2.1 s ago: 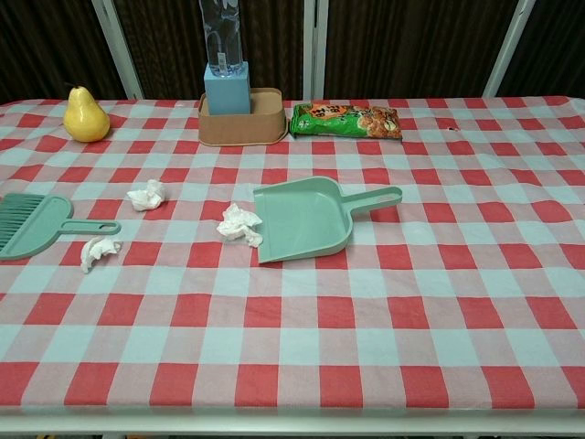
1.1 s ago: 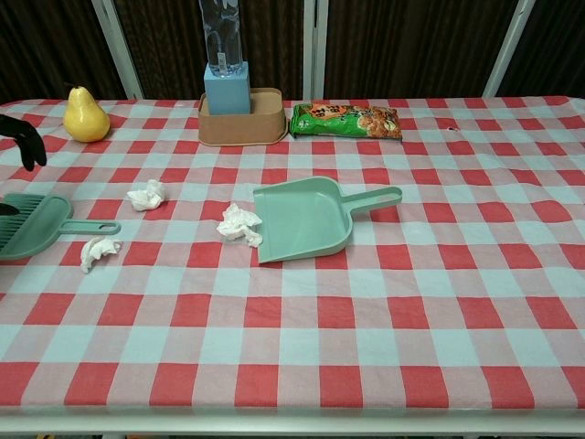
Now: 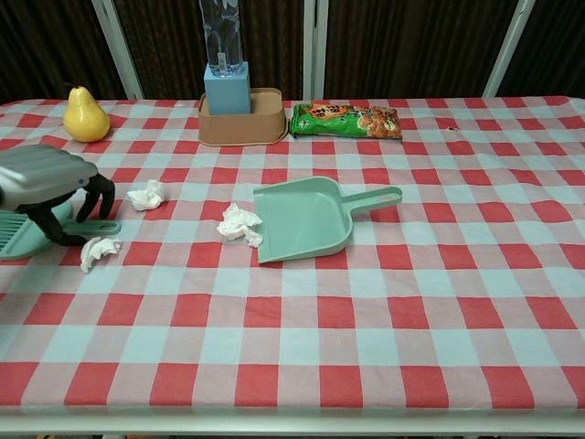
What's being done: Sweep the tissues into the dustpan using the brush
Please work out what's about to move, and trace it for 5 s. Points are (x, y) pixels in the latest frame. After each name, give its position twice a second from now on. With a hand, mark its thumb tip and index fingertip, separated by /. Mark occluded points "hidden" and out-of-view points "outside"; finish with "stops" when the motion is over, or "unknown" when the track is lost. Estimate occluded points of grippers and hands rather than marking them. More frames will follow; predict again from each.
green hand brush: (41, 226) (41, 226) (41, 226) (32, 213) (13, 202) (10, 205) (15, 209) (16, 211) (16, 209) (25, 205) (69, 199)
green dustpan: (313, 218) (313, 218) (313, 218) (313, 218) (313, 218) (313, 218) (313, 218) (313, 218) (313, 222) (310, 204) (316, 210)
left robot hand: (86, 241)/(103, 217) (84, 235)/(100, 213) (87, 236)/(99, 217) (79, 218)/(89, 199) (57, 205)/(67, 183) (52, 208)/(62, 186) (59, 212)/(69, 190) (60, 215)/(70, 192) (60, 213)/(70, 190) (69, 199)/(76, 178) (111, 185)/(114, 166)
right robot hand: outside outside outside outside (492, 197)/(450, 148) (453, 202)/(418, 162) (389, 210)/(365, 186) (371, 213)/(353, 194) (367, 211)/(352, 194) (368, 194)/(353, 176) (372, 197)/(357, 179)

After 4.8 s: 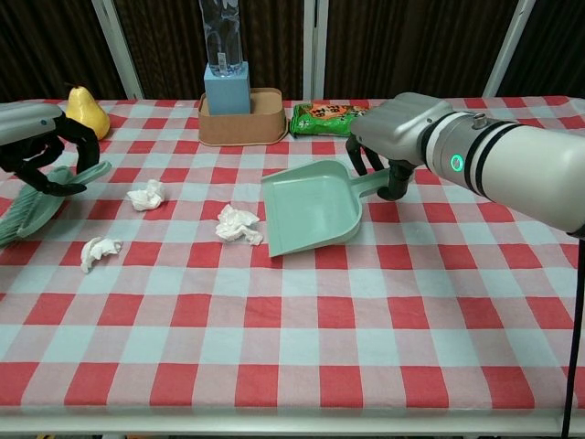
green hand brush: (43, 201) (108, 196) (175, 198) (195, 191) (124, 186) (103, 219) (171, 206) (226, 193) (237, 180) (194, 174) (132, 183)
green dustpan: (322, 205) (307, 217) (287, 214) (280, 217) (271, 220) (268, 223) (259, 224) (254, 225) (260, 223) (269, 218) (271, 217)
large crumpled white tissue: (239, 225) (239, 225) (234, 225) (234, 235) (224, 241) (223, 244) (224, 242) (241, 238) (268, 232) (273, 228) (274, 227)
round crumpled white tissue: (146, 196) (146, 196) (187, 198) (218, 210) (210, 213) (211, 214) (216, 207) (234, 203) (257, 201) (261, 197) (262, 196)
curved crumpled white tissue: (99, 252) (99, 252) (101, 255) (101, 254) (100, 254) (110, 252) (170, 248) (220, 241) (239, 235) (237, 230) (239, 226)
left robot hand: (86, 188)/(89, 169) (148, 180)/(152, 162) (210, 177)/(212, 159) (225, 159)/(227, 143) (154, 154)/(153, 137) (138, 188)/(136, 169) (202, 173)/(200, 155) (254, 156)/(250, 138) (263, 139)/(258, 121) (221, 137)/(217, 119) (169, 158)/(170, 138)
right robot hand: (378, 193)/(363, 175) (363, 204)/(347, 187) (342, 205)/(328, 187) (335, 208)/(321, 190) (325, 208)/(310, 191) (322, 212)/(308, 194) (314, 214)/(300, 196) (310, 216)/(297, 197) (316, 215)/(304, 197) (329, 216)/(311, 186) (347, 205)/(314, 150)

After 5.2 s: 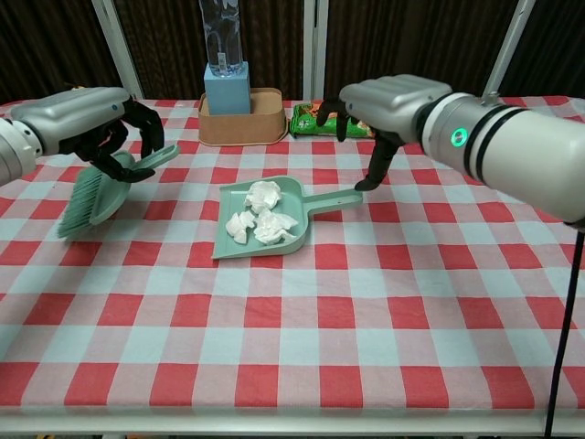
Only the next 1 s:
green hand brush: (109, 190) (113, 210) (113, 210)
left robot hand: (154, 172)/(158, 151) (112, 148)/(132, 102) outside
right robot hand: (356, 187)/(320, 124) (499, 129)/(460, 49) outside

